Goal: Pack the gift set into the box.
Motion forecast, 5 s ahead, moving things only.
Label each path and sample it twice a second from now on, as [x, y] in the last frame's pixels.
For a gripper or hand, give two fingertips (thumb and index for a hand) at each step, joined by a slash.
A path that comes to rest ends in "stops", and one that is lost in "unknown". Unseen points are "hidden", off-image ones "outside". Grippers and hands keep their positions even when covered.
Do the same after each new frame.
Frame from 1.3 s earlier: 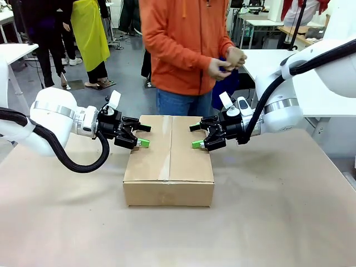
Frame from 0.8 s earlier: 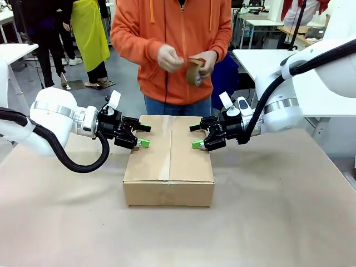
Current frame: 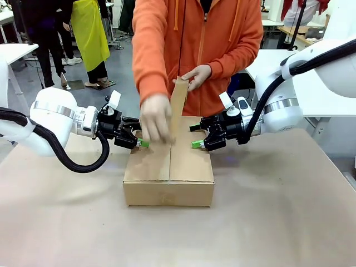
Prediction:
strip of brown packing tape: [176, 110] [173, 135] [170, 142] [170, 146] [169, 150] [169, 155] stops
hand on the left: [172, 135]/[169, 142] [174, 182]/[172, 189] [173, 195]/[169, 207] [191, 181]/[176, 198] [191, 150]/[177, 172] [186, 118]/[177, 144] [180, 99]/[177, 121] [176, 102]/[173, 118] [166, 108]/[164, 121] [153, 117]/[150, 127] [140, 125]/[136, 133]
hand on the right: [182, 78]/[174, 81] [173, 86]/[164, 88] [170, 93]/[161, 94] [170, 99]/[164, 100] [171, 102]/[170, 106] [174, 105]/[175, 111] [179, 109]/[181, 115] [191, 113]/[198, 117] [197, 117]/[205, 122] [200, 121]/[206, 128] [202, 125]/[207, 134]
robot's left gripper: [150, 145]/[151, 130] [150, 145]/[151, 130] [150, 145]/[151, 130] [150, 145]/[151, 130] [150, 145]/[151, 130] [150, 145]/[151, 130] [150, 145]/[151, 130] [150, 145]/[151, 130] [150, 145]/[151, 130] [117, 130]/[123, 113] [31, 119]/[36, 100]
robot's right gripper: [191, 130]/[193, 144] [191, 130]/[193, 144] [191, 130]/[193, 144] [191, 130]/[193, 144] [191, 130]/[193, 144] [191, 130]/[193, 145] [191, 130]/[193, 145] [191, 130]/[193, 145] [191, 130]/[193, 145] [221, 102]/[229, 118] [295, 106]/[297, 118]

